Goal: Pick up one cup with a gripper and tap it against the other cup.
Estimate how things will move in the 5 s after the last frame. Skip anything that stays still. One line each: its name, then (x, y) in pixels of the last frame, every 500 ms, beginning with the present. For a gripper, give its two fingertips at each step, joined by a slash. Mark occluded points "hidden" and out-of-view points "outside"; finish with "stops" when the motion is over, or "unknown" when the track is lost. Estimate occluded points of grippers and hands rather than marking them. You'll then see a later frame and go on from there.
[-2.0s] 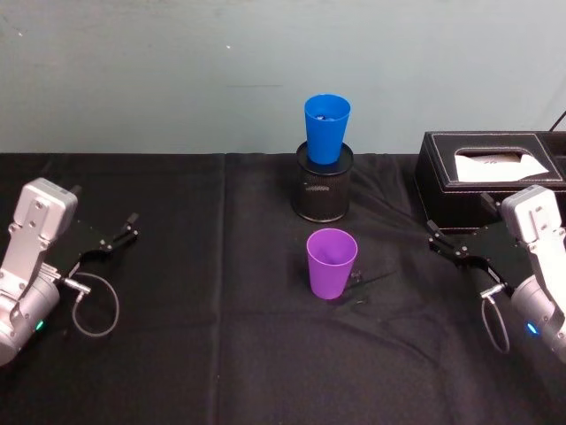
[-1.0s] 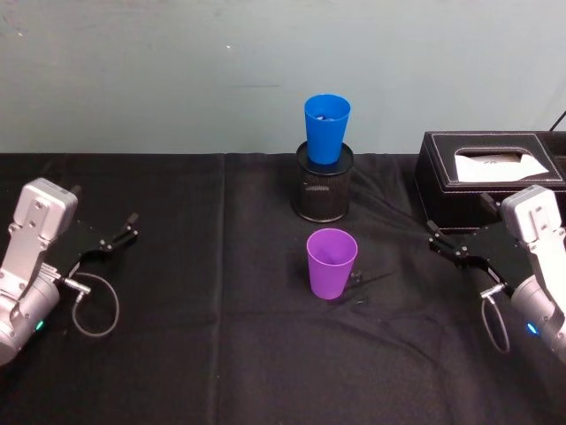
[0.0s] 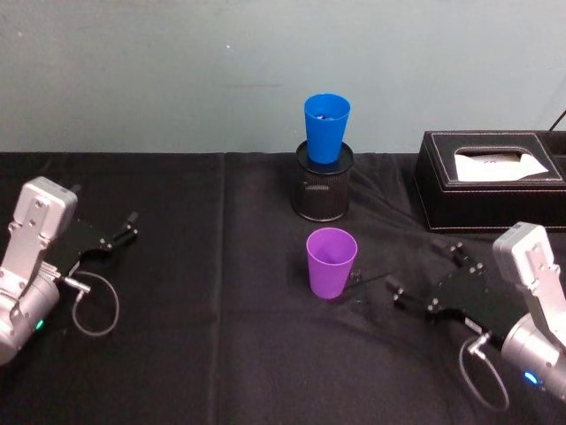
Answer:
purple plastic cup: (331, 262) (331, 262) (331, 262) (331, 262) (330, 262) (330, 259) (335, 247) (347, 223) stops
robot's right gripper: (391, 280)/(435, 244) (345, 293)/(383, 258) (325, 280)/(362, 247) (310, 273)/(347, 241) (301, 267)/(338, 237) (304, 262)/(336, 236) (307, 248)/(335, 225) (319, 220)/(349, 195) stops

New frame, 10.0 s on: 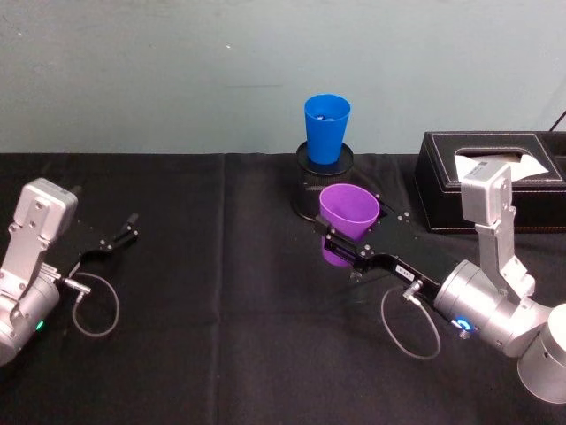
purple plastic cup: (347, 223) (347, 223) (347, 223) (347, 222) (347, 219) (348, 203) (349, 184) (348, 169) (344, 162) (341, 158) (341, 158)
robot's right gripper: (318, 221)/(348, 196) (318, 221)/(348, 196) (318, 221)/(348, 196) (318, 221)/(348, 196) (319, 219)/(349, 194) (325, 198)/(353, 178) (332, 173)/(364, 159) (320, 161)/(352, 146) (316, 153)/(348, 138) stops

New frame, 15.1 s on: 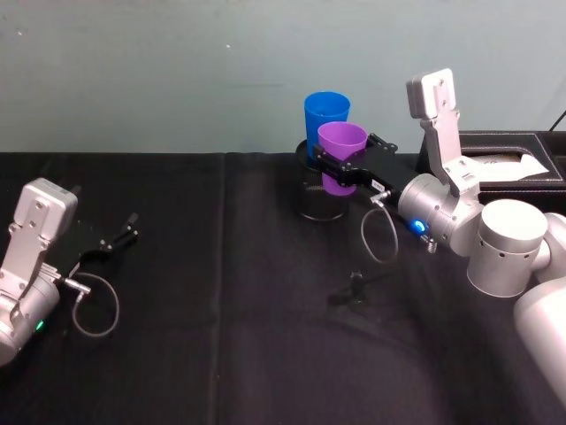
purple plastic cup: (341, 158) (341, 158) (341, 158) (341, 158) (341, 158) (341, 158) (341, 158) (341, 158) (342, 173) (344, 228) (343, 257)
robot's right gripper: (316, 150)/(348, 136) (316, 150)/(348, 136) (316, 150)/(348, 136) (316, 150)/(348, 136) (316, 150)/(348, 136) (316, 150)/(348, 136) (316, 150)/(348, 136) (316, 150)/(348, 136) (316, 165)/(349, 150) (317, 224)/(349, 203) (317, 254)/(348, 232)

